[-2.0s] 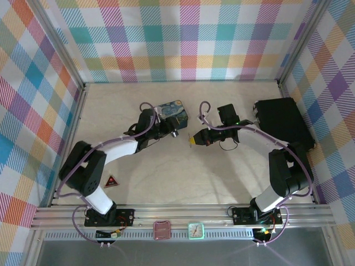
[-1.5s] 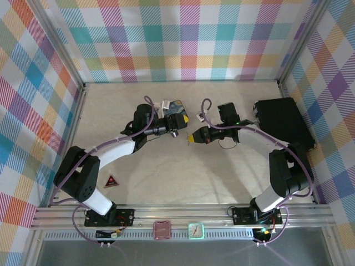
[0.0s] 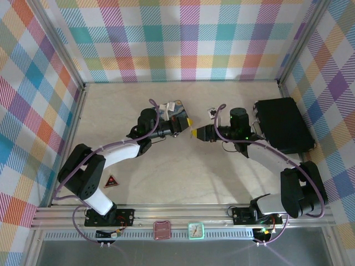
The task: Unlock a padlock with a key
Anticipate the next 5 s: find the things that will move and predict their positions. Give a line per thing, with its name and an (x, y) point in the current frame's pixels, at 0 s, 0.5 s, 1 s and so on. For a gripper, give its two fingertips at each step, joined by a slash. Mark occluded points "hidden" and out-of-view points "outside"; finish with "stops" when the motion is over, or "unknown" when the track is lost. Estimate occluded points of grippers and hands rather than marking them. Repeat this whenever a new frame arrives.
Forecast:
small keys on a ring: (192, 132) (195, 130) (192, 127) (193, 128) (194, 128) (197, 135) (198, 140) (198, 139) (198, 139) (194, 142) (188, 146)
robot's left gripper: (192, 120)/(192, 120) (194, 119)/(194, 119) (194, 115)/(194, 115) (193, 114)/(193, 114) (189, 112)/(191, 110) (167, 128)/(172, 125) (168, 136)/(176, 135) (170, 131)/(177, 129) (174, 126)/(176, 125) stops
robot's right gripper: (194, 131)/(197, 129) (193, 127)/(196, 126) (193, 125)/(195, 125) (194, 123)/(194, 123) (193, 122)/(193, 122) (200, 136)/(200, 136) (199, 138)/(199, 138) (199, 135)/(199, 135) (199, 136)/(199, 136) (195, 139)/(195, 139) (188, 141)/(188, 141)

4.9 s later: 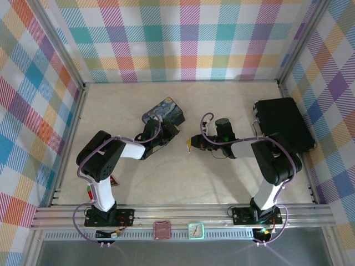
small keys on a ring: (189, 146) (186, 146) (184, 140) (183, 140) (182, 141) (181, 141) (180, 140) (181, 139) (181, 137) (181, 135) (178, 135)
robot's right gripper: (189, 141)/(189, 141) (186, 142)/(186, 142) (182, 134)/(182, 134) (184, 139)/(184, 139) (182, 138)/(182, 138) (181, 137)/(181, 137) (180, 137)/(180, 137) (180, 135)/(180, 135) (181, 134)/(181, 134) (182, 132)/(182, 132) (180, 131)/(180, 131)

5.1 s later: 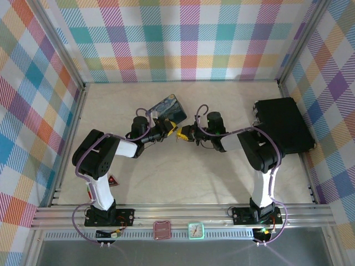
small padlock: (174, 128) (172, 125) (175, 124) (172, 119) (175, 120) (178, 122) (180, 124) (180, 124) (179, 124) (176, 119) (179, 122)
small keys on a ring: (177, 135) (176, 132) (176, 129) (174, 124) (178, 126) (182, 129) (185, 132) (183, 131) (181, 130) (179, 125) (182, 128)
robot's left gripper: (175, 125)/(176, 124) (174, 123)/(175, 122) (176, 121)/(177, 120) (173, 115)/(174, 115) (175, 118)/(176, 118) (178, 121)/(179, 120) (180, 121)/(181, 120) (181, 122)/(182, 122) (180, 122)/(180, 122) (177, 117)/(178, 117) (179, 119)/(180, 118)
robot's right gripper: (179, 131)/(179, 131) (177, 128)/(177, 128) (177, 126)/(177, 126) (175, 120)/(175, 120) (178, 122)/(178, 123) (182, 126)/(183, 131) (188, 128)/(189, 131) (184, 128)/(185, 130) (184, 128)/(184, 128) (181, 123)/(181, 123) (184, 123)/(183, 125)

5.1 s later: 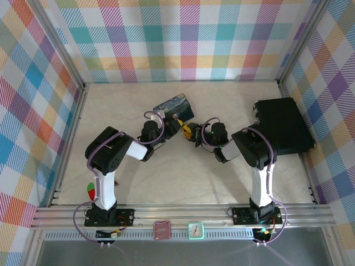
blue painted tin box: (174, 110) (177, 119) (177, 123) (177, 123) (177, 123) (177, 122) (177, 122) (176, 122) (174, 117) stops
small padlock: (180, 123) (181, 136) (180, 141) (179, 140) (179, 140) hidden hidden hidden (183, 137) stops
small keys on a ring: (183, 129) (182, 143) (180, 147) (179, 147) (179, 147) (178, 146) (178, 146) (181, 146) (185, 144) (186, 143) (185, 141)
robot's left gripper: (180, 121)/(181, 121) (183, 132)/(184, 132) (174, 136)/(184, 133) (165, 131)/(174, 127) (173, 138)/(181, 135) (176, 135)/(182, 132) (177, 136)/(183, 134) (180, 137)/(182, 136) (182, 133)/(183, 132) stops
robot's right gripper: (186, 124)/(185, 127) (197, 124)/(203, 128) (203, 132)/(212, 133) (190, 145)/(199, 144) (192, 142)/(201, 141) (195, 145)/(204, 144) (196, 142)/(205, 142) (196, 142)/(205, 141) (192, 143)/(197, 144) (186, 136)/(189, 137) (184, 136)/(187, 137)

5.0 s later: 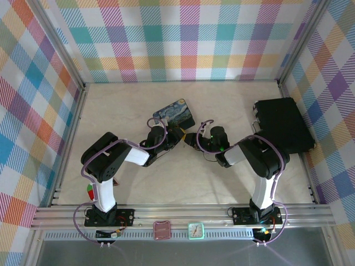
blue painted tin box: (174, 116) (172, 114) (169, 112) (166, 109) (165, 107) (167, 111) (172, 117) (175, 121) stops
small padlock: (183, 135) (181, 131) (179, 128) (174, 122) (171, 117) (172, 121) (174, 132) (176, 140) (177, 140) hidden hidden
small keys on a ring: (185, 141) (183, 137) (181, 134) (177, 128) (175, 124) (175, 126) (176, 138) (177, 146) (178, 145) hidden hidden
robot's left gripper: (182, 131)/(183, 130) (181, 129)/(182, 127) (179, 126)/(179, 125) (172, 116)/(173, 116) (170, 115)/(171, 114) (172, 118)/(173, 117) (175, 128)/(176, 127) (174, 138)/(180, 133) (154, 129)/(162, 121) (143, 126)/(150, 117) (135, 122)/(141, 112)
robot's right gripper: (184, 136)/(187, 137) (186, 134)/(186, 134) (184, 131)/(184, 131) (177, 122)/(177, 122) (176, 121)/(176, 121) (177, 122)/(176, 124) (184, 127)/(187, 132) (194, 133)/(201, 134) (179, 139)/(188, 136) (175, 143)/(184, 136) (177, 144)/(185, 138)

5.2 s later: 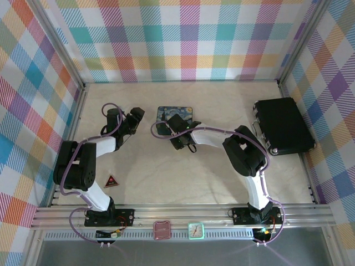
robot's left gripper: (137, 120)/(143, 111) (138, 112)/(145, 104) (147, 113)/(154, 106) (155, 114)/(162, 109) (157, 113)/(163, 108) (151, 114)/(157, 107) (163, 126)/(166, 122) (164, 124)/(167, 122) (168, 123)/(169, 122) stops
robot's right gripper: (178, 142)/(183, 138) (178, 137)/(180, 135) (180, 135)/(180, 135) (176, 135)/(176, 135) (176, 134)/(176, 134) (176, 133)/(176, 133) (175, 134)/(175, 134) (175, 134)/(175, 134) (175, 134)/(175, 134) (174, 123)/(181, 119) (185, 113)/(195, 112)

